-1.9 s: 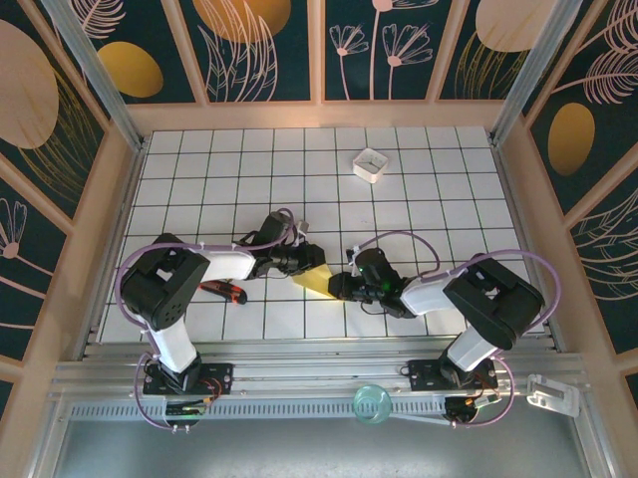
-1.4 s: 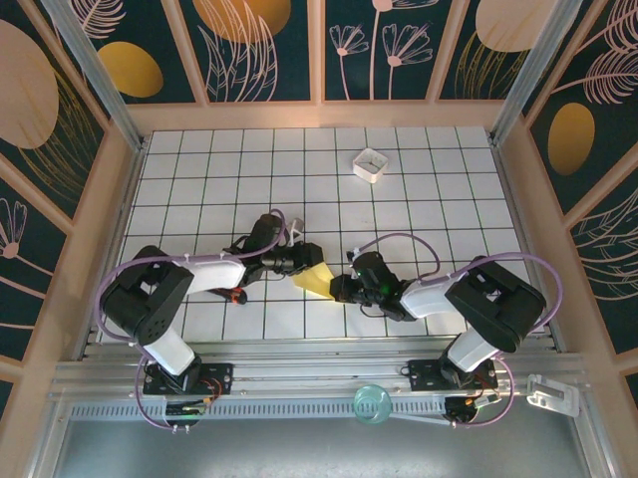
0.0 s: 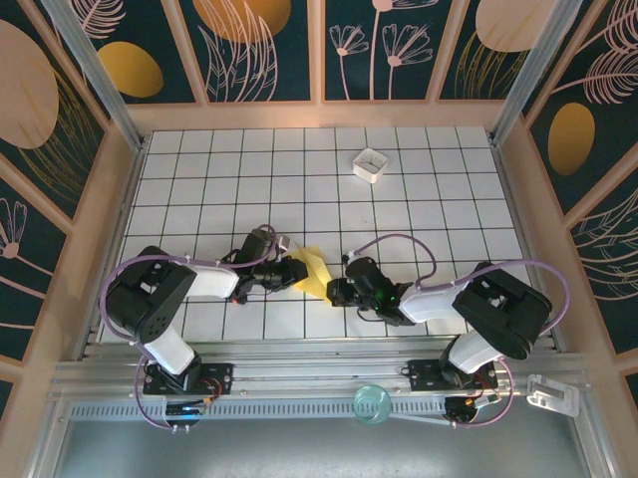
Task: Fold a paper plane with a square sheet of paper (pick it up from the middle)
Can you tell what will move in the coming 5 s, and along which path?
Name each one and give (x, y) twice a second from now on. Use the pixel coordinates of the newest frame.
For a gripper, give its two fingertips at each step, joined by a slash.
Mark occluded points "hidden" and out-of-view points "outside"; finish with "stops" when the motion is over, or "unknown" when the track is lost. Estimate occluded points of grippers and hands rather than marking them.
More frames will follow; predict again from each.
yellow folded paper: (312, 272) (313, 271) (314, 271) (324, 267) (323, 264) (314, 272) stops
robot's left gripper: (304, 276)/(309, 274) (308, 269)/(314, 267) (304, 265)/(311, 263) (301, 264)/(306, 262) (311, 263)/(316, 261) (313, 262)/(317, 260) (322, 270)/(326, 267) (329, 263)/(334, 260) (323, 261)/(327, 259) (316, 267)/(320, 264) (314, 268)/(319, 265)

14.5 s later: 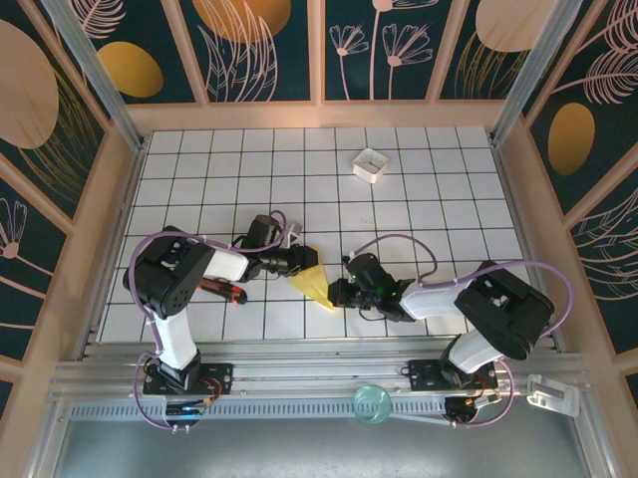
robot's right gripper: (329, 293)/(330, 293) (327, 291)/(329, 291) (327, 297)/(331, 297) (329, 298)/(329, 298) (330, 299)/(331, 299) (330, 298)/(331, 298) (330, 301)/(331, 301) (327, 304)/(327, 304) (324, 305)/(324, 305) (324, 303)/(327, 303) (318, 293)/(320, 293)

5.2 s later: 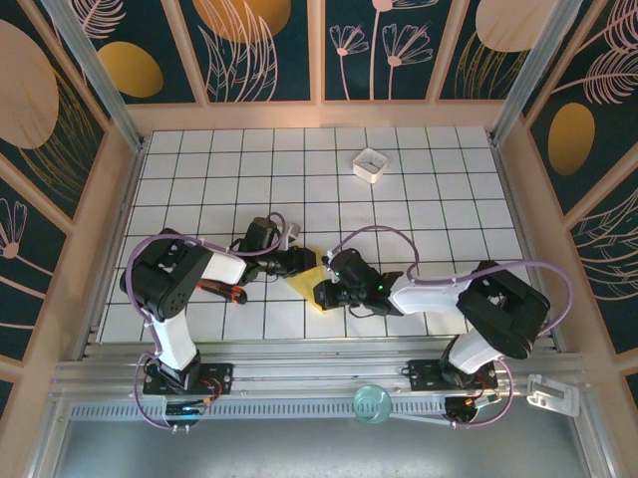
robot's right gripper: (316, 295)/(317, 294) (320, 303)/(321, 303) (320, 304)/(320, 304) (322, 311)/(322, 311) (325, 309)/(325, 309) (310, 290)/(310, 290) (313, 298)/(313, 298) (318, 309)/(318, 309) stops

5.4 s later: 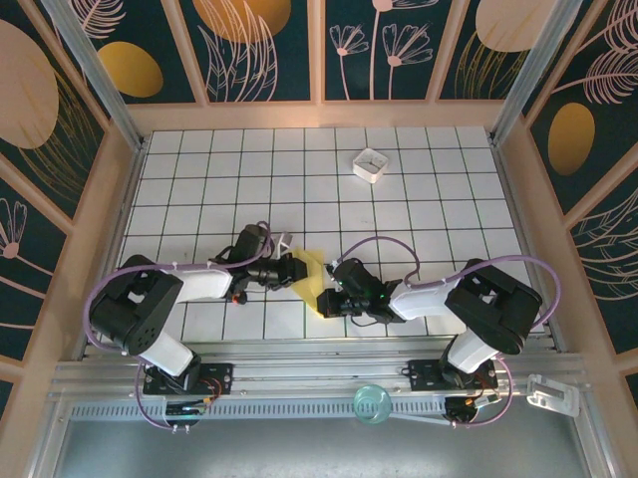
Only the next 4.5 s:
robot's left gripper: (308, 275)/(310, 273) (316, 291)/(316, 290) (315, 293)/(316, 293) (311, 288)/(312, 287) (307, 277)/(307, 276) (301, 257)/(302, 256) (300, 243)/(300, 243) (290, 231)/(290, 231) (304, 264)/(306, 263) (299, 248)/(299, 248)

